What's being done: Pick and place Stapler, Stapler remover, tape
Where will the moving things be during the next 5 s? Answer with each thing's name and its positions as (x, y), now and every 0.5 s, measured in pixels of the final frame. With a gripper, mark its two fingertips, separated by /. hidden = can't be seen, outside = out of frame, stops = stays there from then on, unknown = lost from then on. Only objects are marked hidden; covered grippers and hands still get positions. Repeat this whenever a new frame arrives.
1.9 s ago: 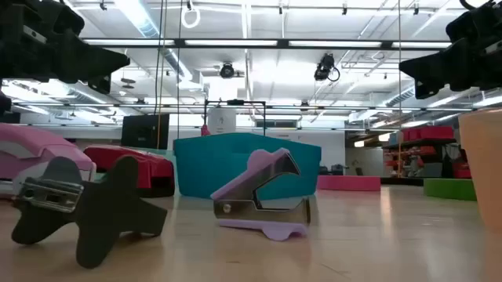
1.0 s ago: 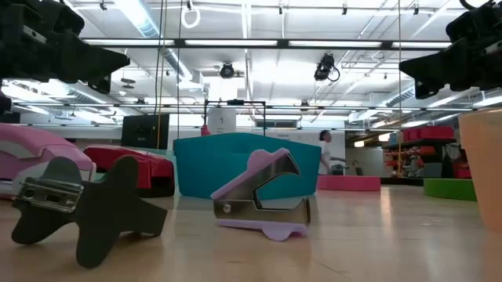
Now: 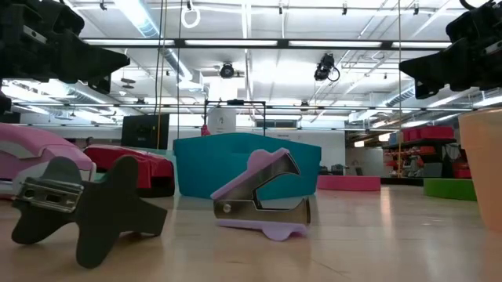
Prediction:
robot's right gripper: (400, 68)/(399, 68) (400, 68)/(399, 68) (400, 68)/(399, 68) (400, 68)/(399, 69) (400, 67)/(399, 68) (400, 64)/(399, 65) (399, 38)/(398, 39) (397, 8)/(397, 9) outside outside outside

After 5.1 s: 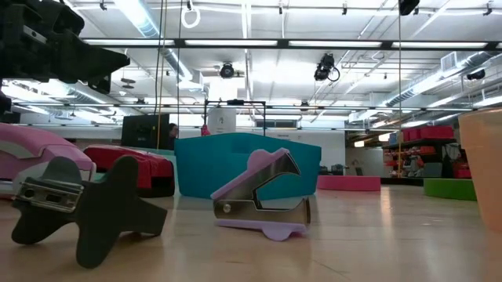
robot's right gripper: outside outside (381, 37)/(380, 37) (396, 66)/(395, 67) (417, 103)/(415, 103) (420, 126)/(418, 126) (418, 129)/(417, 130) (435, 133)/(435, 133) (438, 145)/(437, 146) (431, 146)/(430, 146) (430, 146)/(430, 146)

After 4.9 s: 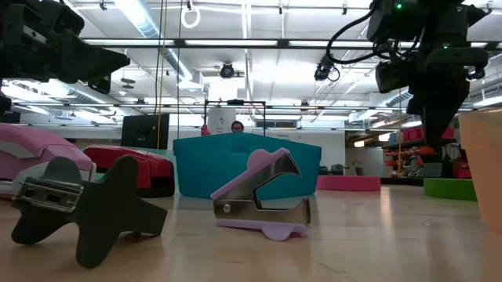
green tape roll: (464, 190) (464, 190) (464, 190) (464, 190) (464, 190) (464, 190) (464, 190) (464, 190) (464, 190) (463, 190) (454, 189)
robot's right gripper: (430, 146)/(430, 146) (428, 145)/(428, 145) (421, 144)/(421, 144) (418, 143)/(417, 143) (411, 141)/(411, 141) (419, 143)/(419, 144) (423, 147)/(424, 148) (427, 168)/(442, 168) (421, 191)/(447, 188) (419, 197)/(443, 194) (424, 196)/(437, 195)

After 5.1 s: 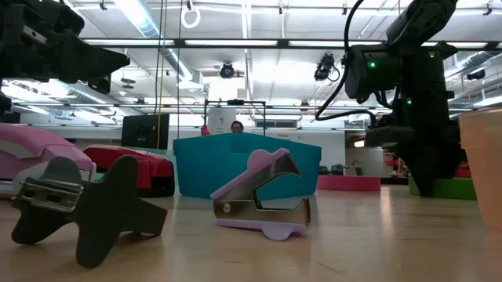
green tape roll: (449, 189) (444, 166) (430, 110) (457, 68) (500, 44) (500, 69) hidden hidden hidden hidden hidden
robot's right gripper: (425, 196)/(437, 195) (420, 173)/(430, 173) (408, 99)/(411, 105) outside/(500, 61) outside outside outside outside outside outside/(450, 58) (376, 98)/(356, 98)

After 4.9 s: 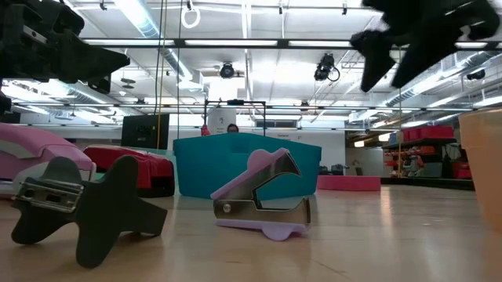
robot's right gripper: (390, 92)/(363, 93) (356, 118)/(349, 120) (345, 147)/(340, 146) (341, 147)/(338, 146) (344, 165)/(343, 163) (340, 142)/(340, 143) (346, 158)/(346, 158) (341, 167)/(343, 166) (343, 187)/(344, 184) stops

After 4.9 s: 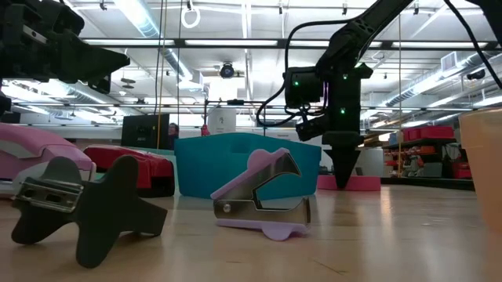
pink tape roll: (348, 183) (346, 183) (346, 181) (350, 146) (355, 108) (362, 86) (367, 74) (375, 54) (403, 31) (459, 30) (500, 53)
robot's right gripper: (341, 188)/(342, 186) (341, 188)/(342, 186) (344, 186)/(344, 185) (343, 156)/(344, 157) (359, 101)/(357, 103) (378, 74)/(371, 80) (400, 67)/(389, 72) (402, 51)/(388, 56) (452, 22)/(431, 30) outside outside

